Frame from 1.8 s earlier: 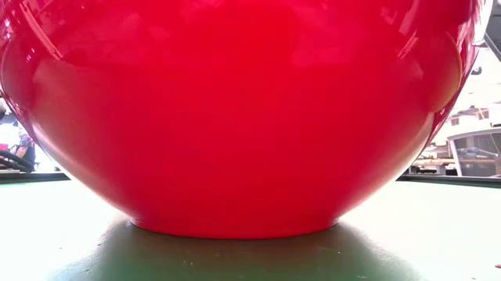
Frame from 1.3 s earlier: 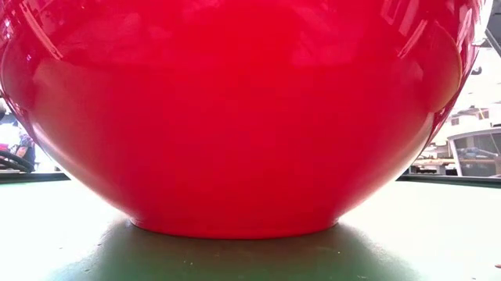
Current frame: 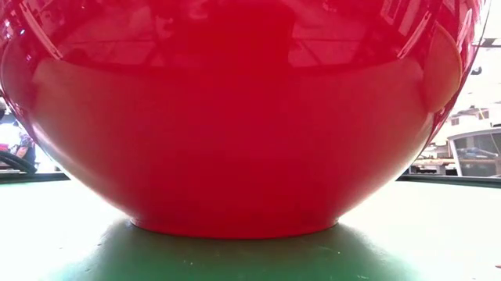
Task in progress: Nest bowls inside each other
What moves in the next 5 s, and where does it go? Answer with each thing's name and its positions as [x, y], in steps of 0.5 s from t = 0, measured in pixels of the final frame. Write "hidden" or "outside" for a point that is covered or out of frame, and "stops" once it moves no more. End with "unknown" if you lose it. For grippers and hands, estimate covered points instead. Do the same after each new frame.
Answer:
large red bowl: [239, 94] [275, 92] [283, 92] [283, 92] [283, 92] [283, 92] [283, 92] [283, 92] [289, 92] stops

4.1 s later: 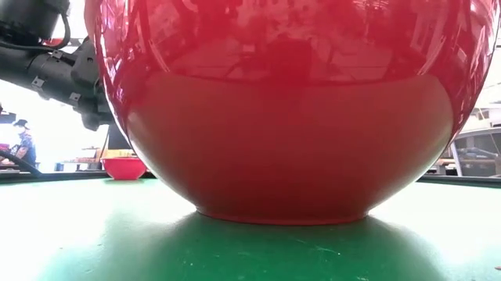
large red bowl: [290, 92] [290, 92] [290, 92] [290, 92] [290, 92] [290, 92] [290, 92] [290, 92] [290, 92] [284, 93] [278, 95]

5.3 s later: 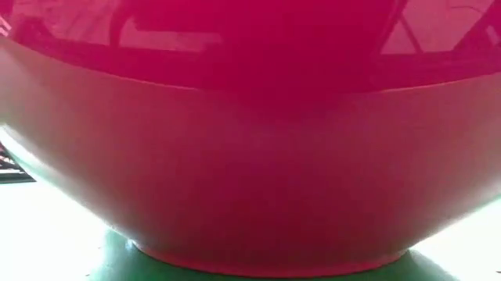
large red bowl: [274, 95] [291, 95] stops

